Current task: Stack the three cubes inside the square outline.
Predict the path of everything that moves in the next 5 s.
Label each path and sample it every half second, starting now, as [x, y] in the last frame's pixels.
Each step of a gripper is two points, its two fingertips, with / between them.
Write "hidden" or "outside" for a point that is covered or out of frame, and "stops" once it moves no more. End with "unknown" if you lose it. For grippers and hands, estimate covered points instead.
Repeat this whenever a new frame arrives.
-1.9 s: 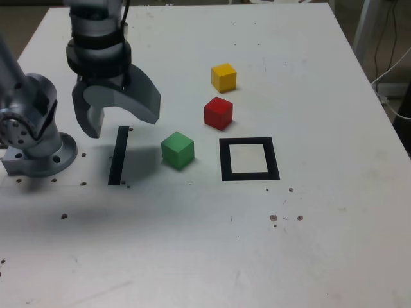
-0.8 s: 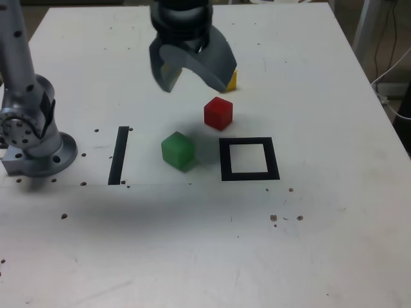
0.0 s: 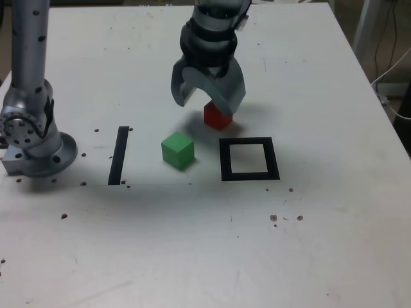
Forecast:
red cube: [218, 113] [218, 113] [220, 116] [223, 120] [225, 124] [237, 133] [245, 139] [246, 146] [245, 149] stops
gripper: [229, 121]/[191, 101] [229, 128]/[201, 115] [219, 120]/[207, 115] [219, 110]/[211, 107] [229, 118]/[219, 116] [248, 139]/[238, 139] [243, 142]/[233, 142] [248, 150]/[236, 150] [282, 150]/[228, 147] [282, 127]/[226, 123] [273, 73]/[222, 73]

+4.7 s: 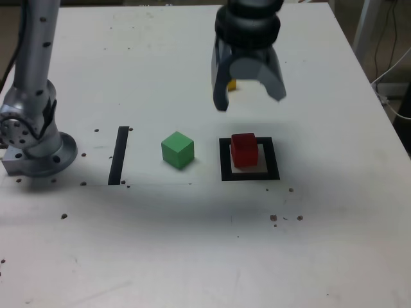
yellow cube: [224, 78] [224, 78] [224, 78] [224, 78] [224, 78] [225, 78] [228, 78] [238, 70] [237, 94] [238, 111] [241, 123]
gripper: [281, 106]/[225, 101] [256, 53]/[209, 57] [230, 59]/[191, 63] [243, 74]/[209, 78] [233, 78]/[210, 81] [234, 82]/[214, 85] [229, 86]/[218, 87] [241, 73]/[228, 74] [242, 98]/[226, 98] [245, 129]/[229, 129] [248, 134]/[229, 133]

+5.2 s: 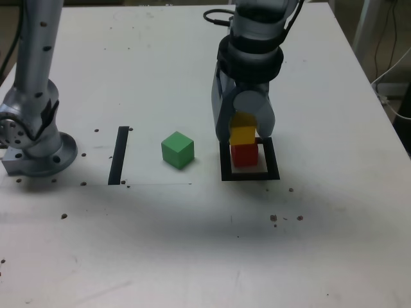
green cube: [178, 150] [178, 150] [178, 150] [178, 150] [178, 150] [178, 150] [178, 150] [178, 150] [177, 150] [170, 146] [190, 98]
gripper: [250, 134]/[231, 133] [262, 137]/[232, 136] [284, 133]/[229, 131] [253, 92]/[193, 91] [182, 121]/[131, 95] [202, 145]/[156, 117] [200, 165]/[158, 136] [187, 165]/[153, 140] [188, 162]/[165, 146] [164, 141]/[164, 140] [180, 91]/[180, 91]

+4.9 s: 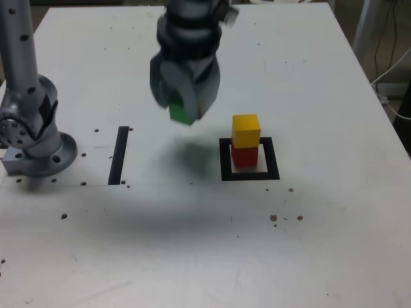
green cube: [184, 107] [214, 60] [248, 78] [246, 88] [244, 98] [243, 106] [241, 113] [247, 111] stops
gripper: [178, 105]/[178, 105] [204, 59]/[204, 59] [237, 78]/[237, 78] [236, 92]/[236, 92] [232, 99]/[232, 99] [234, 103]/[232, 103] [258, 118]/[227, 115] [290, 109]/[232, 104] [282, 98]/[222, 95] [221, 92]/[158, 86] [180, 132]/[122, 126]

